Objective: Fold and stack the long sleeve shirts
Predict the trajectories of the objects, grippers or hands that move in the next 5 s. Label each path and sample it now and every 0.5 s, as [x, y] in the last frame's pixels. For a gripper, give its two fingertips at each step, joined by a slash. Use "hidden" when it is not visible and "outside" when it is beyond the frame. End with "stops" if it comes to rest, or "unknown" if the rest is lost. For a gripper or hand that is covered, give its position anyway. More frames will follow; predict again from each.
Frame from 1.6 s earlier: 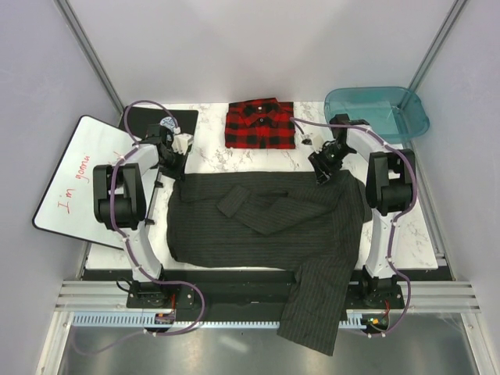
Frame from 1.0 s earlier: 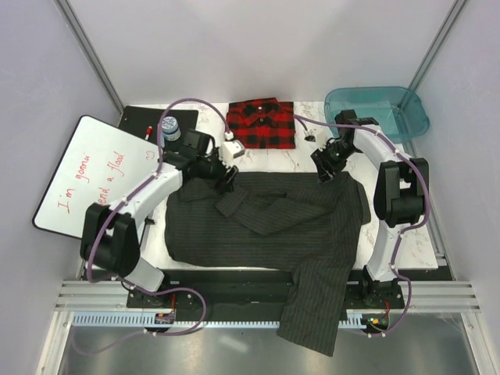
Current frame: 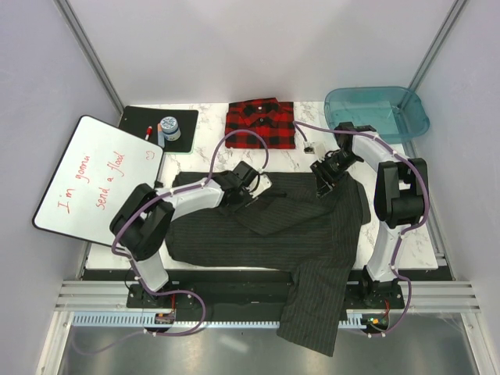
dark pinstriped long sleeve shirt: [277, 235] [275, 235] [274, 235] [273, 234] [273, 234] [273, 234] [273, 234] [273, 235] [273, 235] [274, 221] [276, 212]
robot's left gripper: [230, 199]/[235, 208] [218, 193]/[218, 193] [204, 181]/[204, 181] [198, 176]/[198, 176] [194, 188]/[194, 188] [192, 181]/[192, 181] [180, 182]/[180, 182] [183, 196]/[183, 196] [184, 186]/[193, 189] [193, 191]/[199, 194] [197, 172]/[206, 178]
robot's right gripper: [317, 197]/[322, 192] [319, 198]/[324, 194] [321, 202]/[326, 198] [319, 191]/[327, 184] [317, 194]/[323, 185] [318, 196]/[318, 196] [318, 188]/[318, 188] [319, 189]/[320, 188] [321, 181]/[325, 178] [327, 188]/[330, 185] [329, 176]/[337, 165]

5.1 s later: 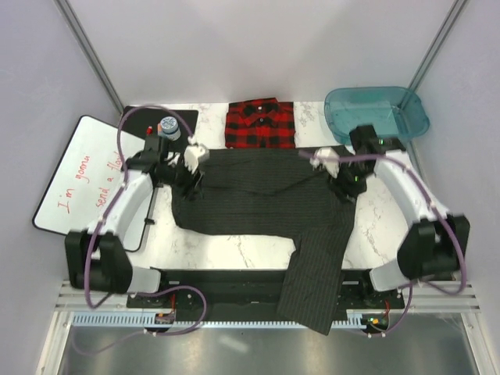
dark pinstriped long sleeve shirt: [276, 211] [276, 210] [277, 209] [276, 208] [276, 208] [276, 199] [276, 191] [276, 189] [276, 188] [276, 190] [277, 204]
robot's left gripper: [196, 187]/[204, 197] [193, 222]/[200, 232] [191, 226]/[195, 235] [187, 231]/[188, 240] [184, 237]/[184, 240] [185, 215]/[185, 215] [188, 192]/[188, 192] [185, 193]/[185, 193] [182, 187]/[187, 193] [189, 204]/[192, 207] [195, 208]/[201, 218]
robot's right gripper: [338, 202]/[343, 188] [331, 269]/[324, 253] [326, 260]/[326, 260] [326, 252]/[326, 252] [328, 249]/[328, 249] [328, 210]/[328, 210] [322, 171]/[322, 171] [315, 172]/[316, 164] [342, 181]/[349, 172] [338, 202]/[342, 197] [345, 222]/[351, 215]

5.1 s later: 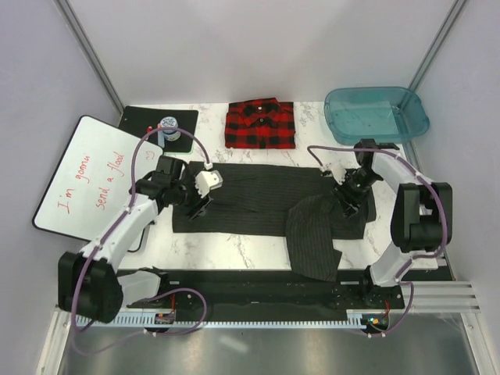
dark pinstriped long sleeve shirt: [277, 207] [277, 207] [277, 206] [272, 201] [271, 201] [272, 201] [273, 201] [275, 197] [279, 189] [281, 187] [276, 194]
robot's left gripper: [200, 202]/[206, 214] [206, 193]/[216, 207] [200, 189]/[211, 202] [206, 191]/[215, 202] [220, 186]/[229, 196] [263, 183]/[271, 193] [290, 183]/[294, 197] [290, 178]/[291, 179] [296, 114]/[296, 114] [284, 77]/[284, 77] [281, 122]/[281, 122]
robot's right gripper: [344, 218]/[350, 210] [320, 266]/[315, 244] [308, 263]/[308, 263] [288, 195]/[288, 195] [298, 172]/[302, 163] [311, 183]/[317, 182] [329, 176]/[335, 178] [333, 181]/[338, 183] [339, 183]/[344, 185] [338, 185]/[343, 187] [334, 196]/[339, 198]

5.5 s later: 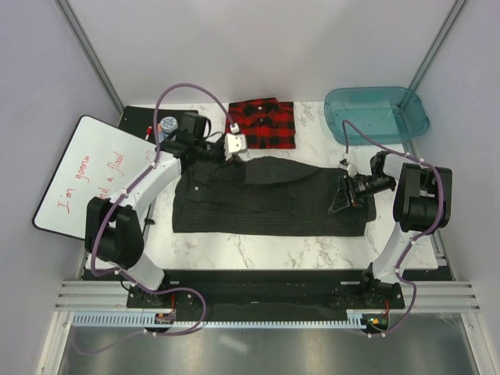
robot's left gripper: [243, 162]/[243, 162] [223, 183]/[223, 183] [210, 180]/[210, 180] [203, 184]/[203, 185] [196, 168]/[195, 175] [202, 184]/[204, 189] [193, 192]/[198, 197] [191, 192]/[199, 193] [195, 198]/[203, 198] [199, 198]/[200, 198] [197, 194]/[197, 194]
robot's right gripper: [329, 211]/[332, 213] [335, 215]/[338, 215] [339, 216]/[341, 216] [341, 214]/[342, 214] [343, 203]/[344, 203] [326, 196]/[328, 195] [325, 207]/[327, 206] [326, 203]/[331, 202] [327, 204]/[332, 202] stops

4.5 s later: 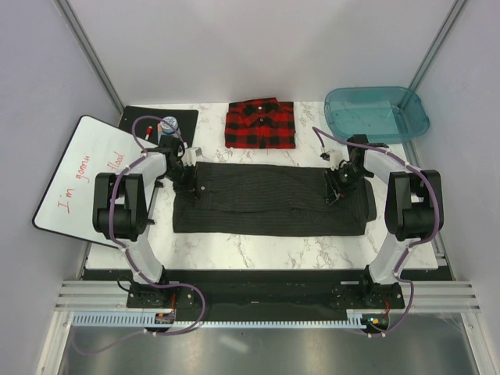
robot's left gripper: [199, 197]/[199, 197] [196, 195]/[196, 195] [190, 197]/[190, 197] [192, 198]/[192, 198] [193, 190]/[193, 190] [192, 187]/[192, 187] [196, 169]/[196, 169] [186, 198]/[186, 198] [181, 194]/[188, 196] [196, 200]/[200, 203] [194, 204]/[197, 206]
robot's right gripper: [327, 204]/[332, 202] [327, 204]/[336, 201] [330, 205]/[338, 202] [344, 214]/[352, 211] [353, 221]/[353, 221] [354, 228]/[354, 228] [355, 228]/[355, 228] [355, 228]/[355, 228] [356, 221]/[356, 221] [338, 213]/[340, 212] [366, 223]/[371, 220]

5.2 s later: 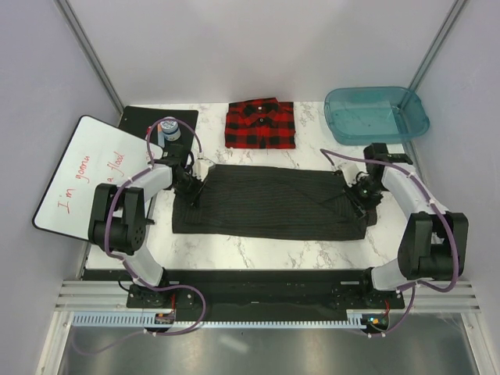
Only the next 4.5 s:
dark pinstriped long sleeve shirt: [272, 202] [273, 207] [284, 206] [288, 206] [286, 198] [280, 187] stops
robot's left gripper: [194, 204]/[197, 207] [193, 216]/[197, 218] [214, 215]/[218, 224] [197, 197]/[212, 200] [190, 213]/[204, 201] [181, 204]/[197, 194] [183, 206]/[197, 198] [187, 198]/[199, 190] [196, 197]/[205, 191] [205, 194]/[205, 194]
robot's right gripper: [355, 218]/[360, 214] [356, 231]/[359, 229] [373, 186]/[379, 182] [296, 205]/[300, 199] [253, 218]/[256, 214] [247, 198]/[251, 196] stops

